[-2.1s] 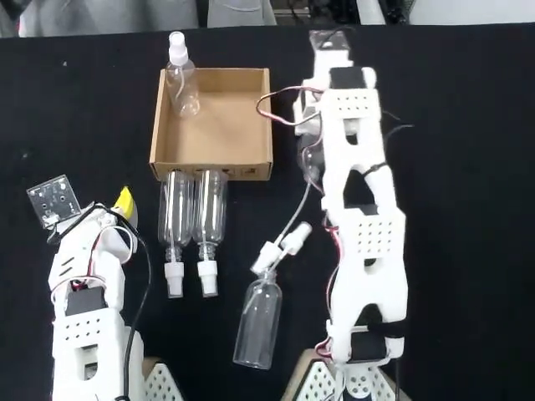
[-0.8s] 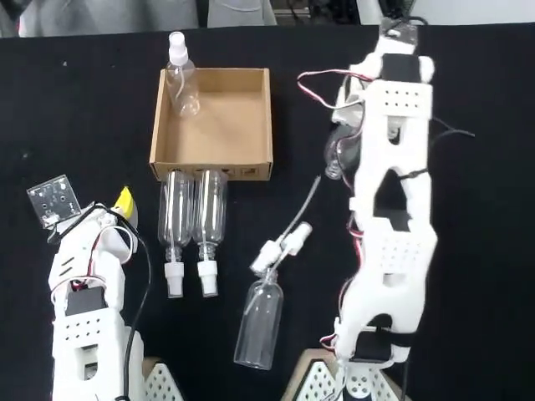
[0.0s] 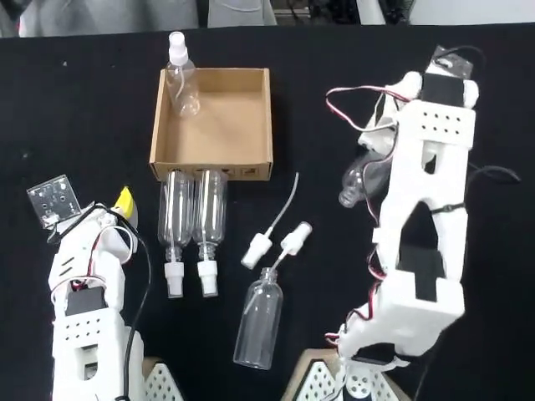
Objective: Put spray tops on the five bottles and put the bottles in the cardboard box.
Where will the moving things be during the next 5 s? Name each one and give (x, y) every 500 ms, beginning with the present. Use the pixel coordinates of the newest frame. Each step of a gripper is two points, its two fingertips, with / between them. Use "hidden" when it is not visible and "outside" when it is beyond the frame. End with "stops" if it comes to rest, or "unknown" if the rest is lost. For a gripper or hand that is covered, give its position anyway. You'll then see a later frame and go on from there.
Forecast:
clear plastic bottle: (368, 176) (367, 200) (356, 209) (352, 223) (352, 236) (355, 247) stops
right gripper: (364, 156)/(390, 174) (365, 180)/(389, 200) (365, 189)/(378, 217) (371, 195)/(386, 227) (378, 199)/(394, 234) (388, 200)/(404, 235) (388, 204)/(410, 233) (385, 210)/(417, 226) (383, 214)/(420, 222) (382, 221)/(419, 218) (382, 229)/(418, 216)

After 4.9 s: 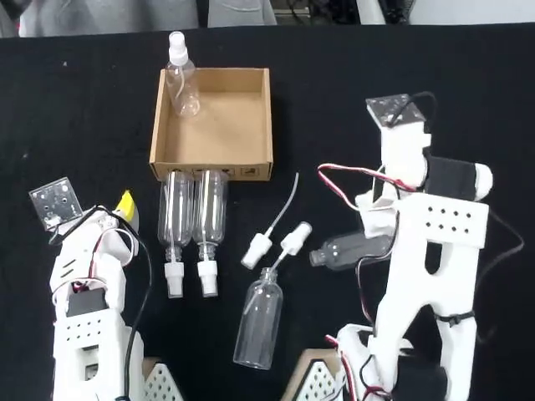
right gripper: (382, 227)/(419, 216) (383, 235)/(415, 212) (358, 256)/(380, 222) (353, 264)/(368, 226) (351, 270)/(360, 231) (350, 272)/(357, 233) (350, 272)/(357, 233) (346, 270)/(363, 236) (345, 269)/(365, 236) (347, 270)/(362, 237) (350, 272)/(360, 241)

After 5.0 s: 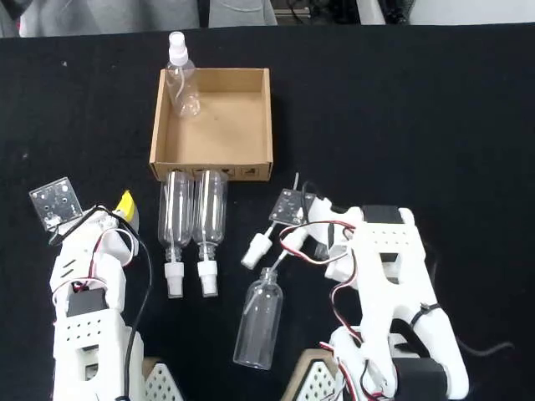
clear plastic bottle: (359, 253) (354, 263) (348, 273) (348, 273) (349, 272) (349, 272) (354, 266) (359, 258) (365, 247) (369, 261) (367, 259)
right gripper: (350, 272)/(360, 241) (348, 277)/(361, 249) (343, 283)/(360, 259) (343, 283)/(362, 260) (343, 284)/(364, 262) (343, 284)/(365, 263) (346, 280)/(371, 260) (349, 274)/(377, 256) (354, 264)/(384, 246) (356, 281)/(390, 262) (353, 277)/(389, 261)

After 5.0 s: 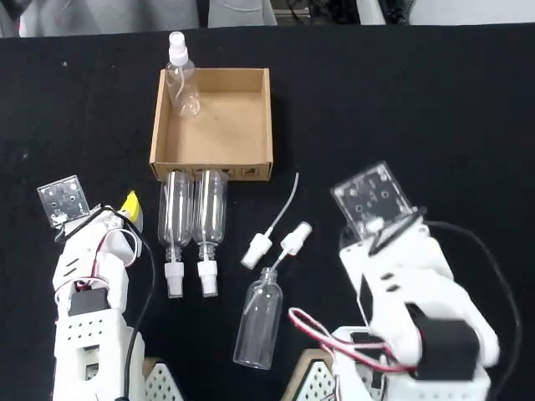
clear plastic bottle: (368, 261) (358, 224) (352, 218) (359, 216) stops
clear plastic bottle: (176, 212) (176, 212) (176, 212) (180, 215) (183, 221) (184, 223) (184, 223) (184, 223) (182, 224) (183, 222) (185, 218)
white spray top with tube: (173, 259) (173, 259) (173, 259) (184, 261) (200, 264) (204, 264) (204, 264) (204, 264) (195, 265) (189, 267) hidden
clear bottle with white spray top: (209, 227) (209, 227) (209, 227) (216, 227) (225, 228) stops
left gripper: (133, 191)/(136, 199) (133, 192)/(137, 200) (135, 200)/(138, 206) (132, 218)/(161, 221) (130, 225)/(177, 228) (149, 242)/(194, 244) (175, 264)/(212, 266) (192, 278)/(221, 280) (188, 283)/(213, 285) (179, 284)/(201, 286) (154, 279)/(174, 283)
right gripper: (354, 280)/(390, 264) (342, 239)/(378, 230) (335, 232)/(371, 227) (341, 229)/(378, 227) stops

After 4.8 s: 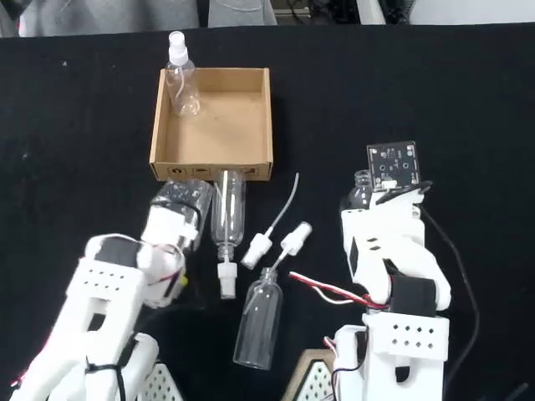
clear plastic bottle: (187, 220) (180, 215) (173, 210) (166, 206) stops
white spray top with tube: hidden hidden hidden (65, 288) (53, 279) (40, 269) (40, 263) (52, 264) (56, 253) stops
left gripper: (166, 278)/(186, 282) (130, 281)/(150, 285) (93, 284)/(114, 287) (57, 287)/(78, 290) (46, 275)/(61, 268) (35, 263)/(45, 246) (36, 266)/(40, 245) (40, 267)/(48, 236) (42, 267)/(55, 241) (44, 266)/(55, 245) (45, 265)/(61, 246)

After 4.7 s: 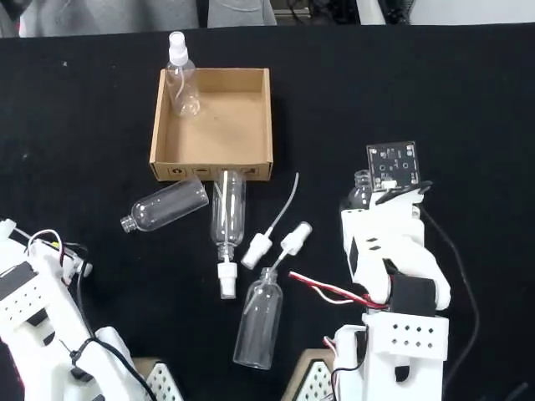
left gripper: (45, 266)/(57, 245) (46, 264)/(64, 246) (46, 262)/(70, 248) (46, 261)/(67, 252) (47, 266)/(67, 265) (53, 272)/(74, 273) (61, 274)/(85, 274) (69, 275)/(96, 275) (70, 275)/(96, 274) (70, 274)/(92, 273) (72, 272)/(90, 272)

